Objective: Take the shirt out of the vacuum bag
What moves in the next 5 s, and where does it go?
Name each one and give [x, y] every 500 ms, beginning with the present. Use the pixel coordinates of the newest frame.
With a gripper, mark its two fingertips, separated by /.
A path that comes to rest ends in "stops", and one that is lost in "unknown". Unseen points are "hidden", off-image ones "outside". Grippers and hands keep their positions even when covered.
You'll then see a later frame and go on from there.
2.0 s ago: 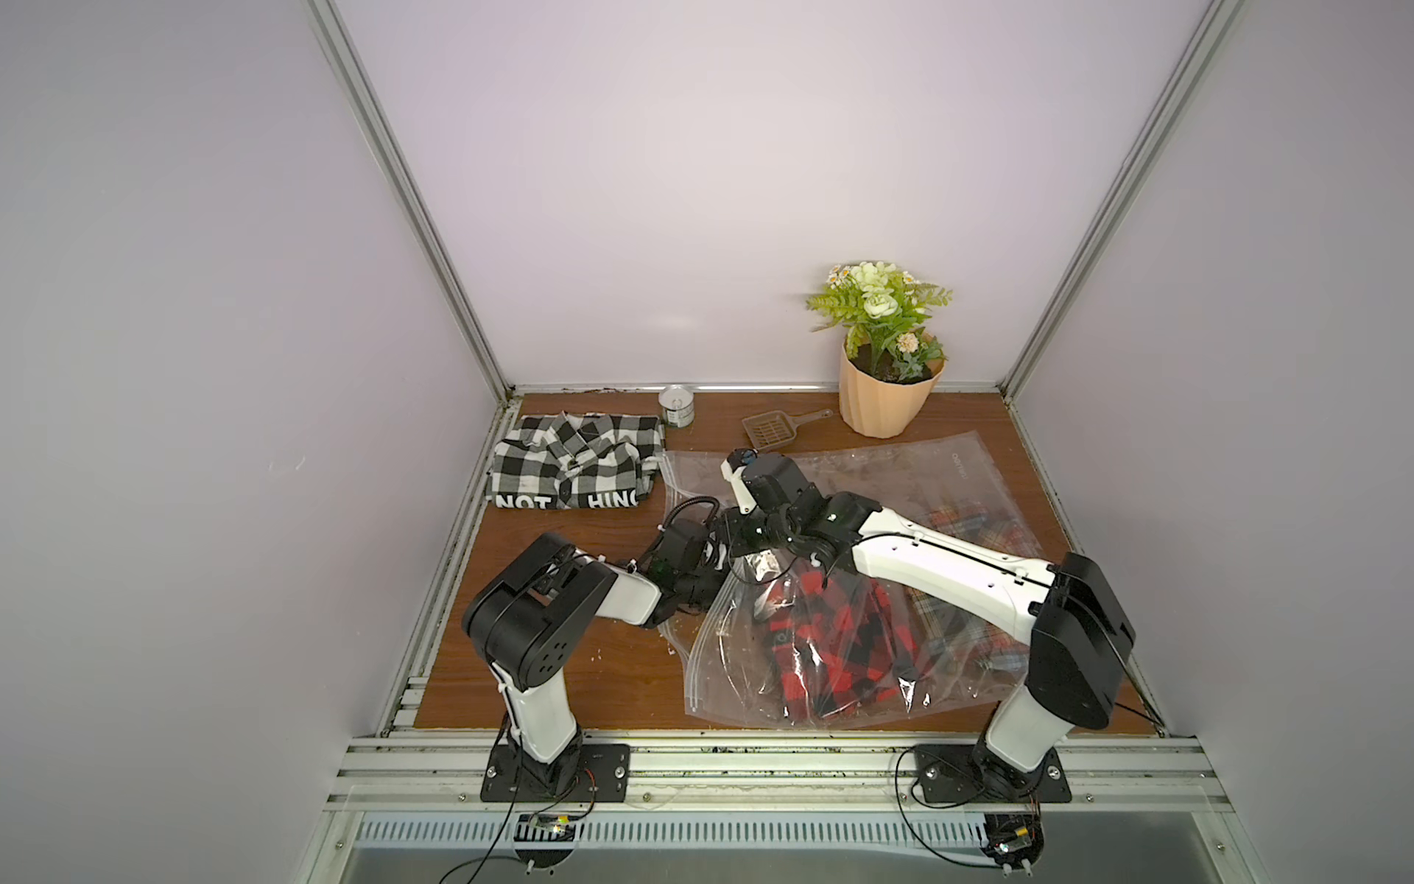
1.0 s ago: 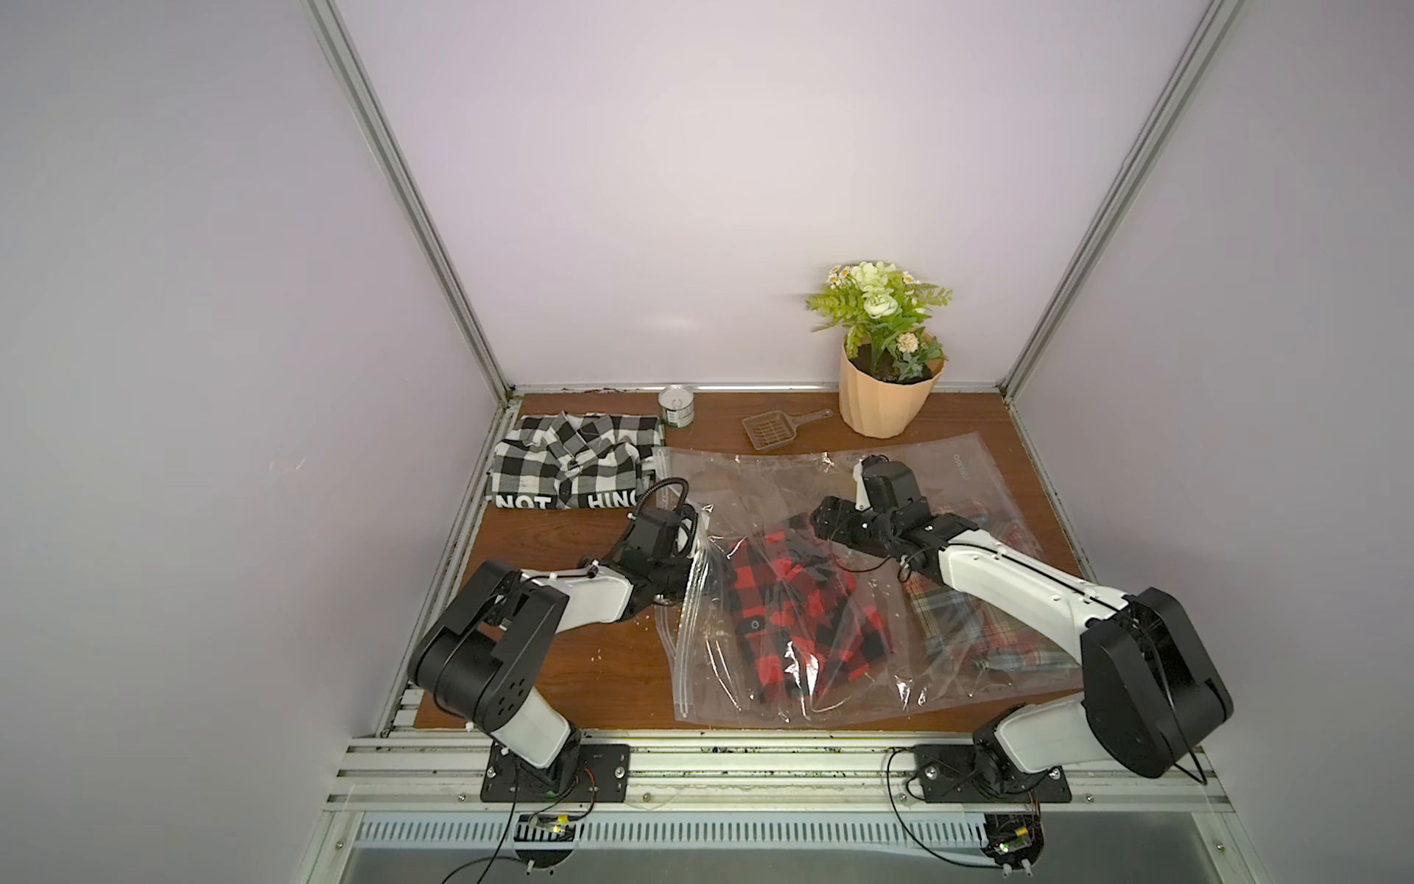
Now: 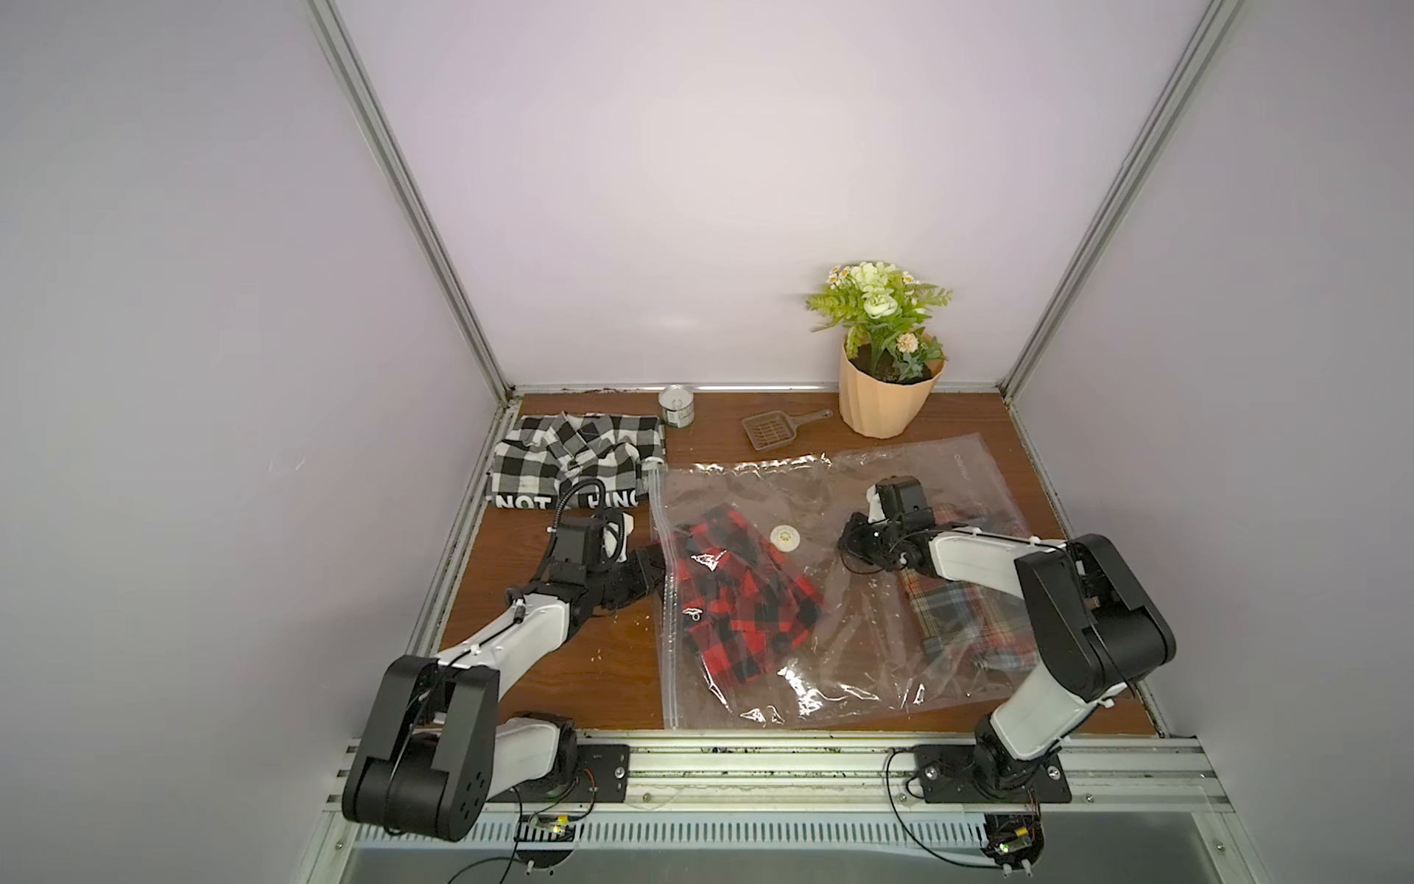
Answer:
red and black plaid shirt: [736, 592] [697, 588] [662, 594] [640, 604] [631, 608] [630, 608] [630, 608] [626, 608] [604, 610] [575, 612] [562, 612]
clear vacuum bag: [853, 586] [852, 586] [843, 587] [828, 589] [822, 590] stops
multicolored tartan shirt: [977, 592] [975, 592] [968, 591] [955, 587] [950, 586] [950, 586] [950, 586] [950, 586] [946, 586] stops
left gripper: [661, 566]/[663, 575] [620, 573]/[622, 582] [589, 580]/[591, 589] [573, 586]/[575, 595] [560, 566]/[567, 582] [548, 530]/[561, 557] [595, 545]/[609, 571] [614, 561]/[621, 582] [599, 575]/[601, 584] [575, 569]/[577, 577] [579, 570]/[582, 581]
right gripper: [840, 541]/[844, 548] [841, 538]/[846, 545] [845, 536]/[850, 542] [844, 532]/[848, 539] [811, 531]/[816, 540] [760, 533]/[767, 544] [728, 544]/[733, 552] stops

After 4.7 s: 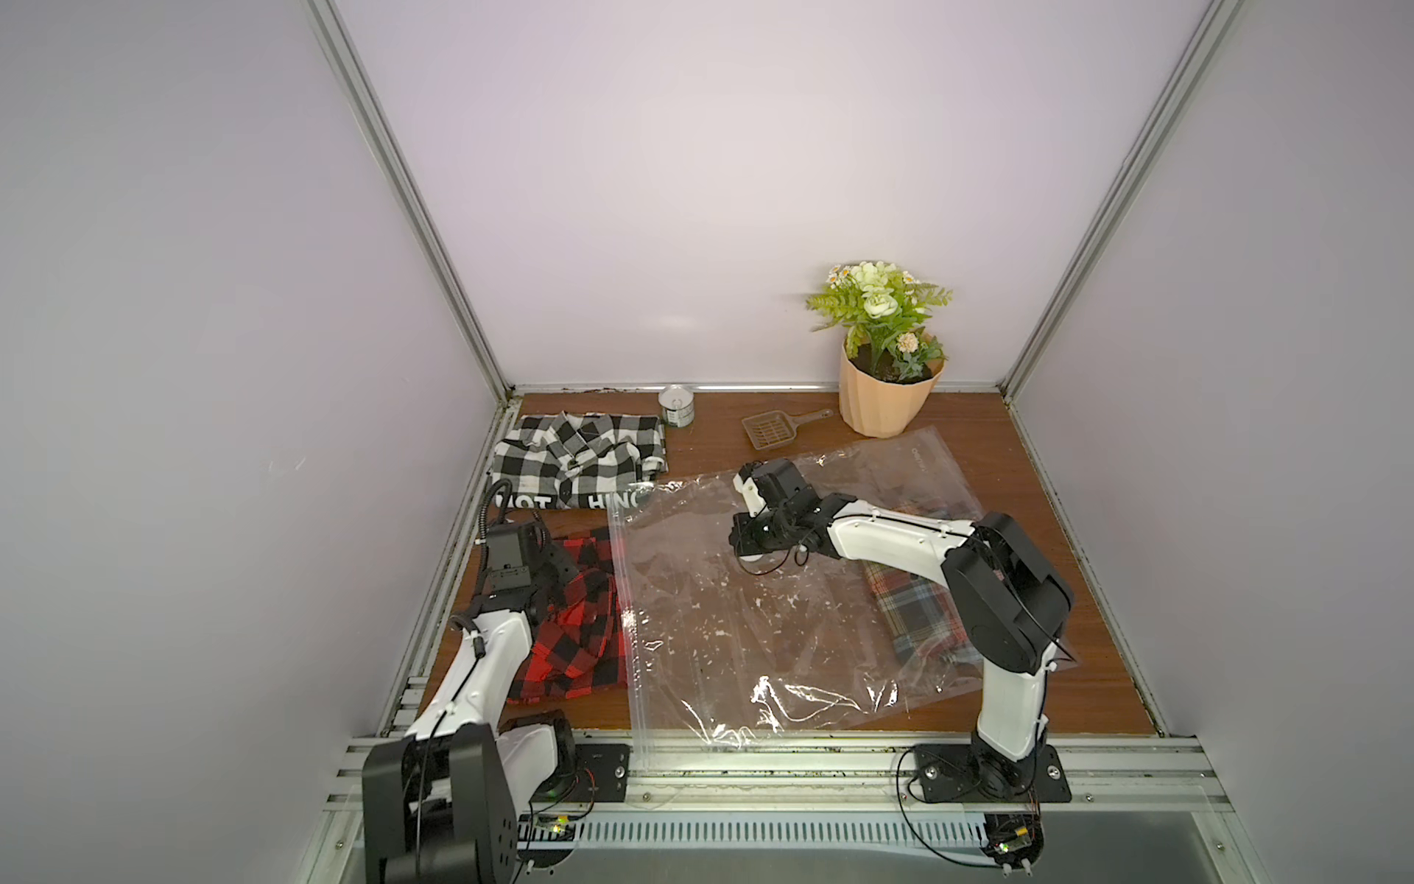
clear vacuum bag: [811, 590] [811, 590] [814, 589] [815, 588] [815, 588] [815, 588] [815, 588] [818, 588] [842, 583] [857, 579] [857, 578]
multicolored tartan shirt: [937, 586] [937, 586] [938, 584] [939, 583] [939, 583] [939, 583] [939, 583] [942, 583] [965, 582] [979, 581] [979, 581]
left gripper: [566, 566]/[568, 575] [588, 573]/[592, 586] [592, 563]/[595, 573] [593, 553]/[598, 567] [589, 537]/[601, 563] [574, 495]/[590, 529] [609, 509]/[619, 536] [652, 537]/[658, 559] [667, 539]/[673, 561] [678, 538]/[682, 559] [691, 534]/[692, 551]
right gripper: [729, 539]/[734, 548] [733, 539]/[737, 548] [737, 539]/[741, 548] [738, 539]/[742, 548] [688, 559]/[696, 572] [647, 575]/[658, 602] [718, 536]/[723, 571] [809, 514]/[805, 545] [864, 511]/[855, 538] [887, 502]/[876, 528] [931, 496]/[917, 522]

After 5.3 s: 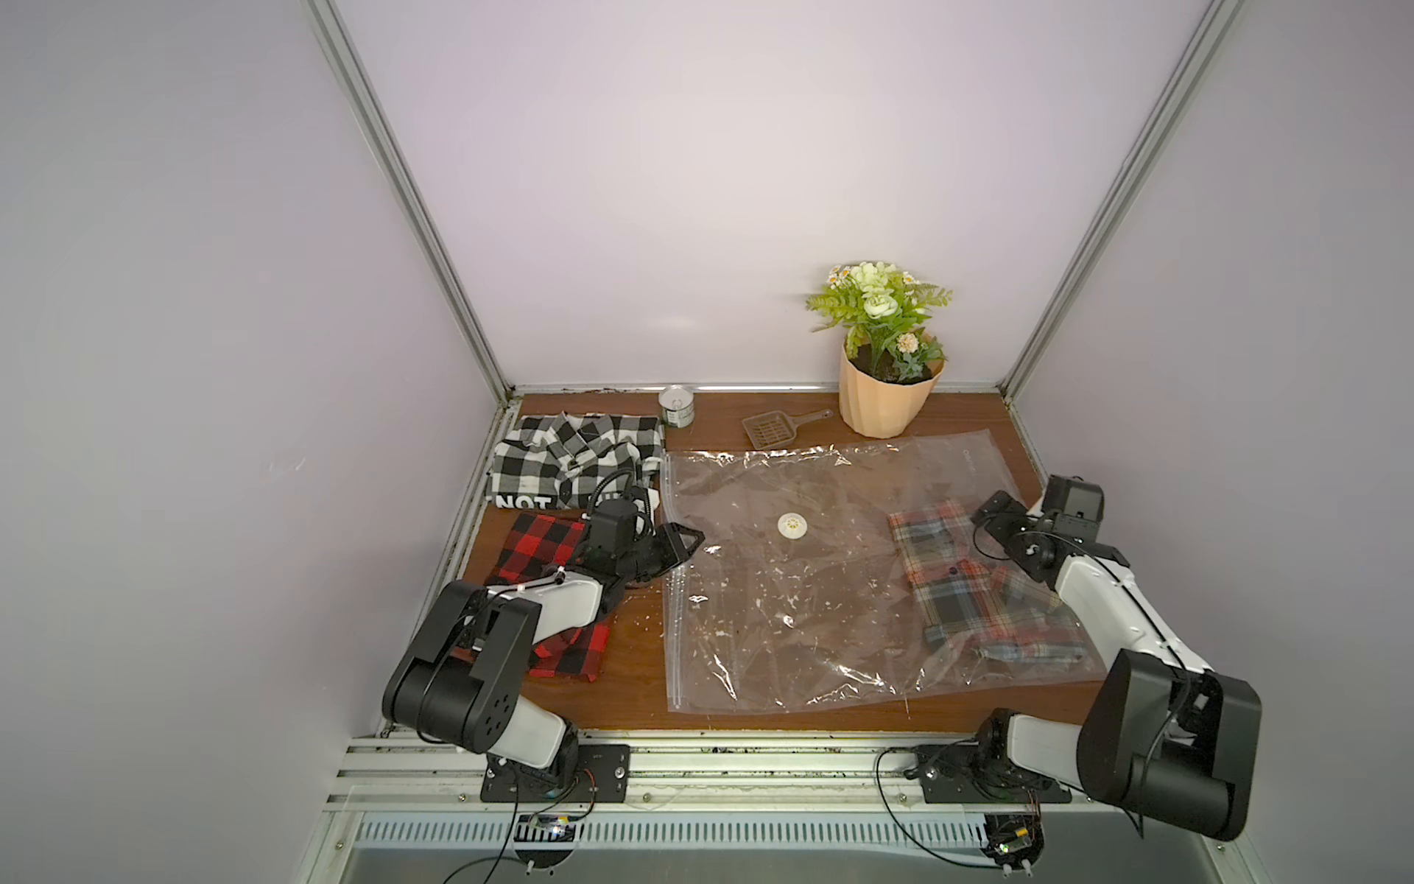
clear vacuum bag: [857, 577] [845, 569] [836, 563] [833, 561] [833, 561] [833, 561] [833, 561] [833, 562] [836, 563] [840, 558] [854, 554]
multicolored tartan shirt: [979, 581] [964, 577] [953, 575] [950, 575] [950, 575] [950, 575] [950, 575] [950, 575] [947, 577] [945, 567] [956, 553]
left gripper: [700, 530]/[700, 541] [682, 518]/[682, 526] [673, 508]/[673, 514] [675, 505]/[675, 511] [676, 506]/[676, 513] [677, 506]/[677, 513] [678, 506]/[678, 513] [679, 507]/[679, 513] [685, 509]/[685, 515] [694, 511]/[694, 517] [696, 515]/[696, 521]
right gripper: [992, 495]/[974, 519] [1018, 501]/[1002, 522] [1031, 504]/[1016, 522] [1030, 501]/[1014, 517] [1028, 495]/[1012, 510] [1013, 490]/[1001, 503] [999, 488]/[992, 498] [992, 496]/[990, 503] [990, 494]/[988, 501] [976, 467]/[974, 474] [972, 445]/[970, 452]

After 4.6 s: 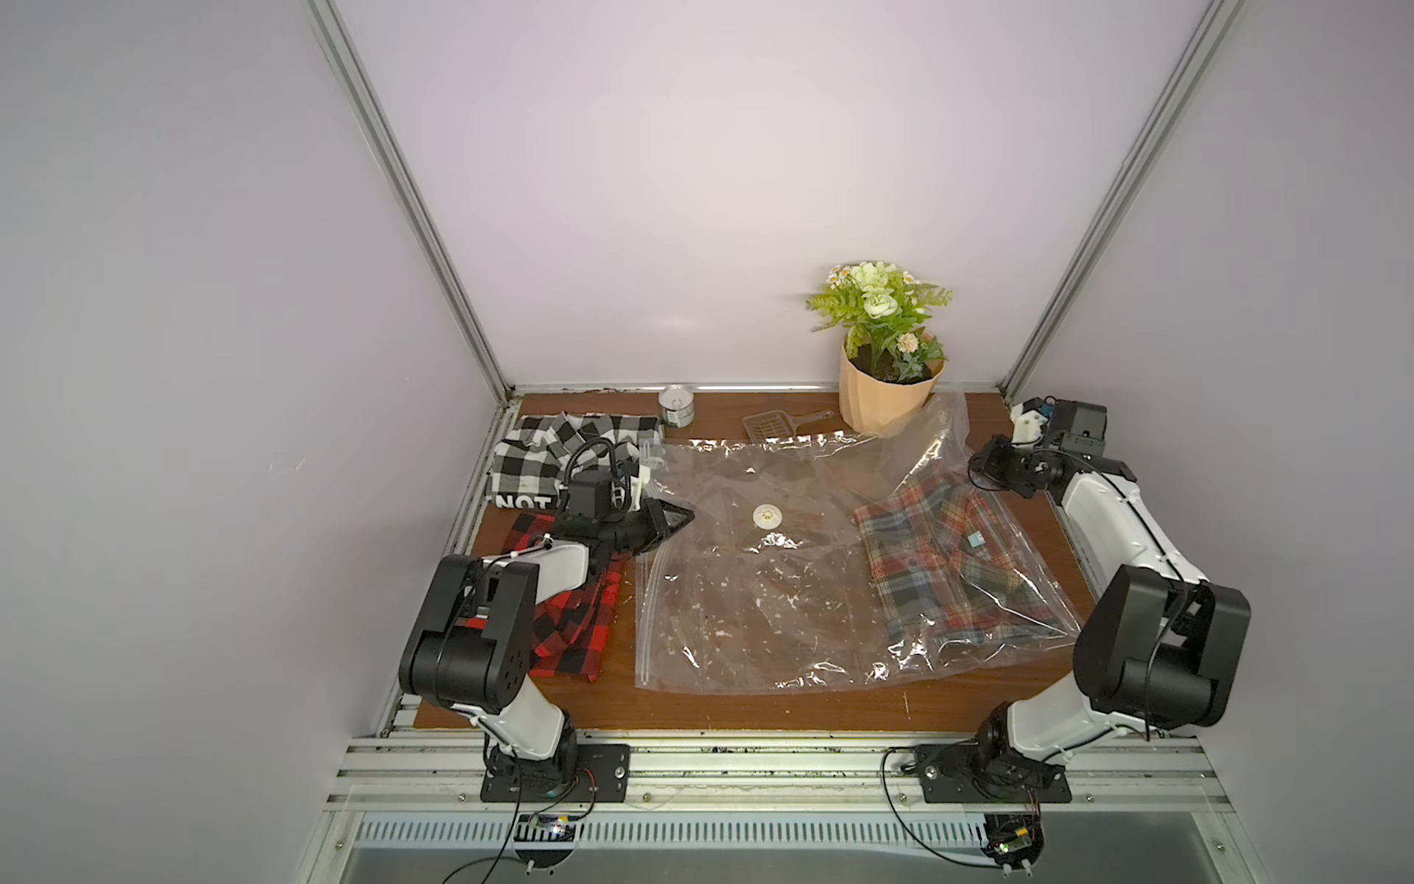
clear vacuum bag: [840, 557] [859, 554] [879, 550] [879, 552] [874, 560] [873, 564] [873, 565] [873, 564] [875, 562] [876, 560] [884, 545]
multicolored tartan shirt: [943, 564] [960, 549] [977, 535] [973, 537] [963, 546] [961, 551] [961, 552] [961, 550] [957, 546] [956, 546] [938, 544]
right gripper: [970, 460]/[968, 466] [973, 440]/[971, 446] [977, 420]/[974, 427] [970, 419]/[968, 426] [961, 443]/[958, 450] [962, 455]/[959, 462] [964, 459]/[962, 465] [965, 457]/[963, 464] [969, 452]/[967, 458] [970, 449]/[968, 455] [974, 417]/[972, 423]

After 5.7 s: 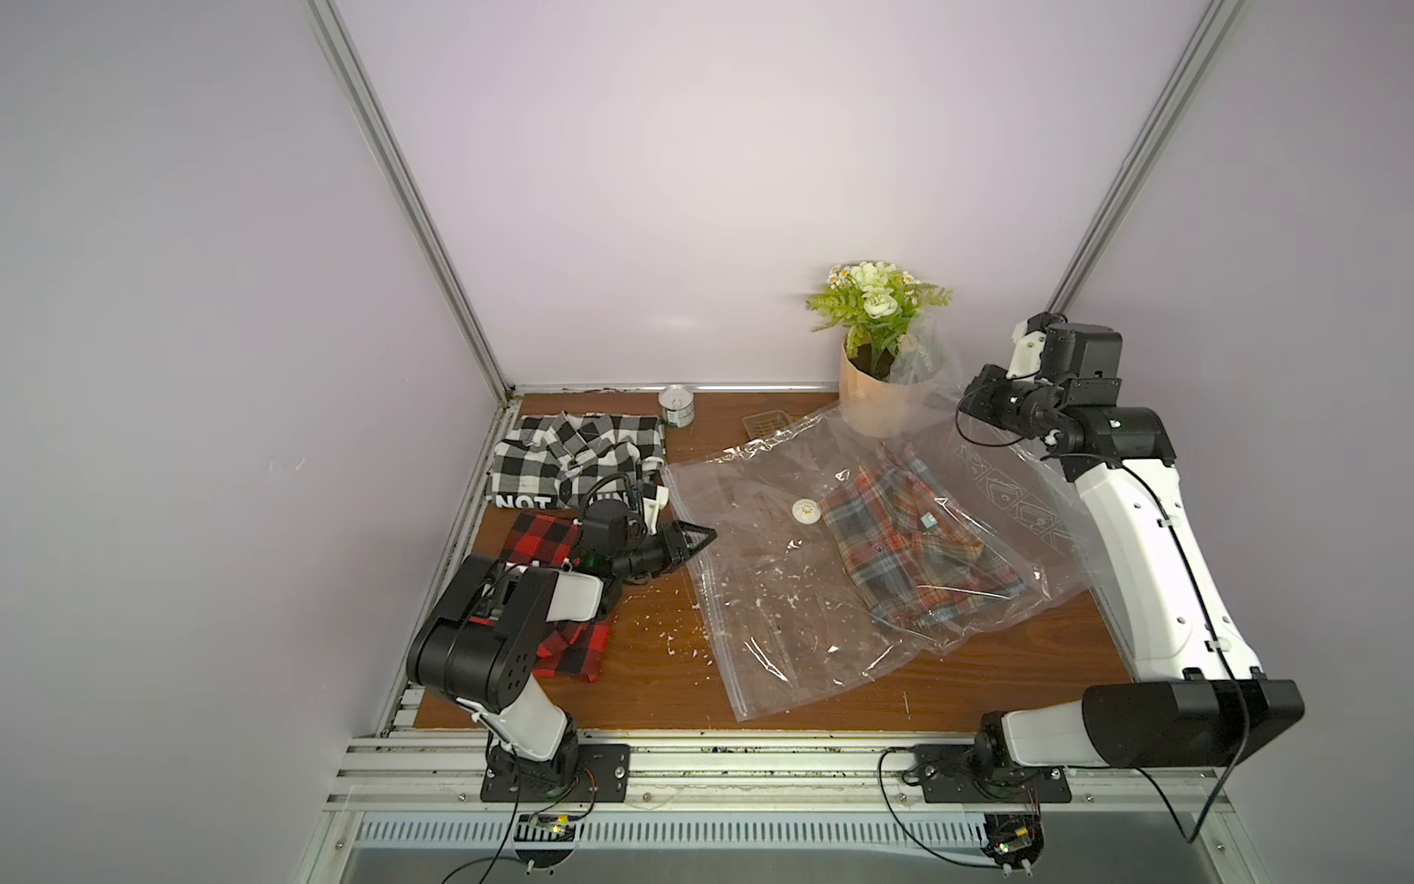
clear vacuum bag: [884, 535] [887, 528] [889, 521] [893, 515] [897, 508] [901, 499] [870, 525] [859, 525] [862, 523] [870, 522] [875, 522]
multicolored tartan shirt: [915, 546] [907, 542] [897, 539] [886, 537] [873, 541] [873, 541] [862, 549] [851, 554] stops
right gripper: [963, 398]/[961, 404] [958, 386]/[956, 392] [959, 372]/[957, 379] [965, 358]/[963, 365] [972, 347]/[970, 354] [985, 336]/[983, 343] [971, 419]/[968, 425] [969, 434]/[962, 452] [910, 465]/[909, 495] [802, 518]/[814, 557] [722, 584]/[739, 628]

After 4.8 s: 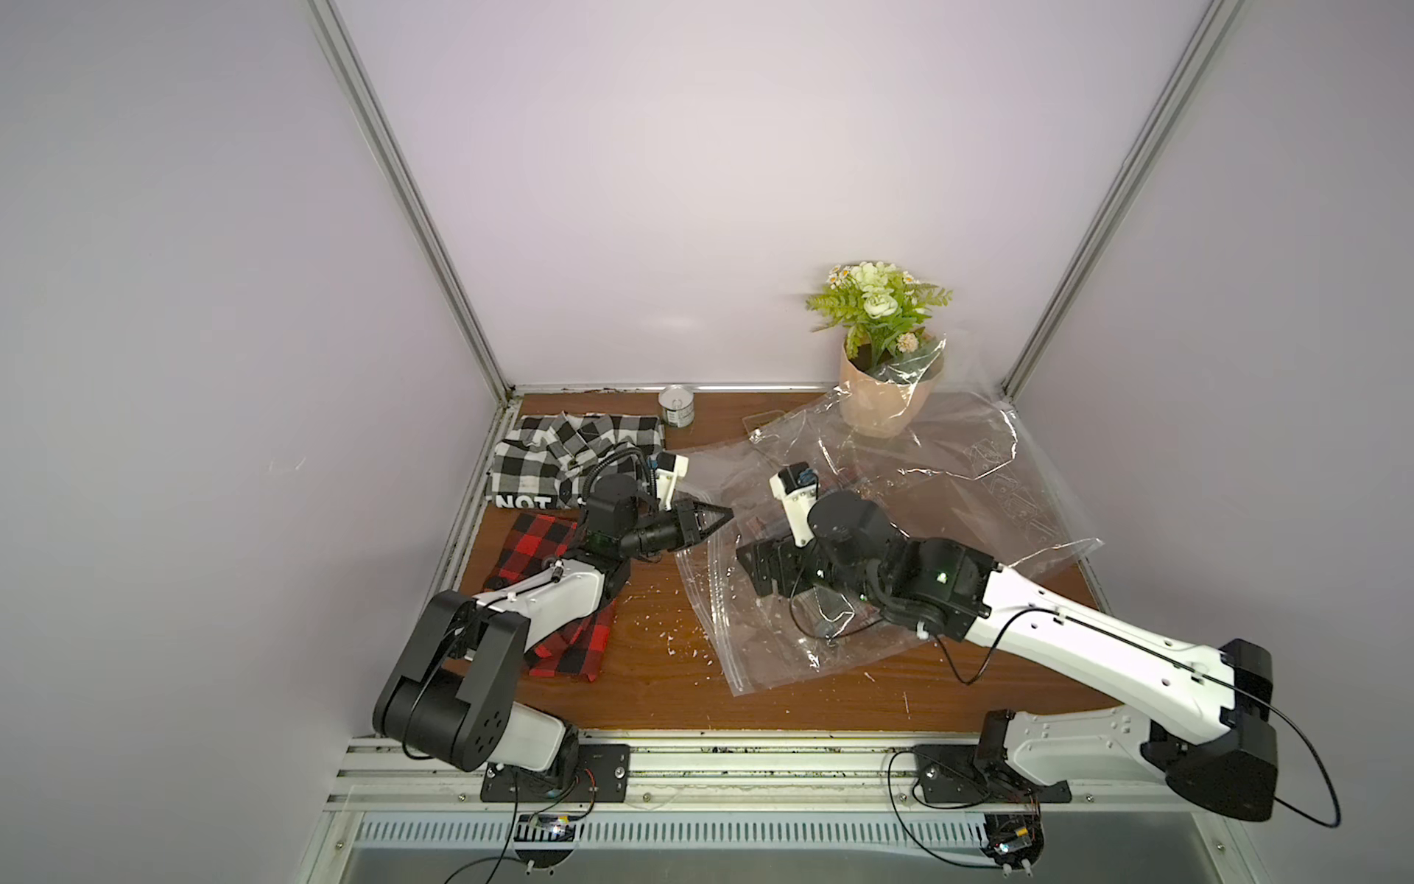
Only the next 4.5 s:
left gripper: [731, 508]/[731, 517] [737, 507]/[737, 515] [738, 506]/[738, 515] [730, 499]/[730, 509] [721, 490]/[720, 502] [711, 482]/[709, 495] [692, 519]/[687, 539] [709, 535]/[703, 555] [730, 539]/[725, 560] [748, 545]/[743, 568]
right gripper: [738, 550]/[758, 594] [696, 620]/[702, 663] [653, 646]/[649, 679] [651, 643]/[646, 669] [658, 636]/[654, 655] [665, 628]/[663, 641] [674, 630]/[672, 643] [678, 625]/[676, 639] [682, 624]/[680, 637] [689, 620]/[687, 633]

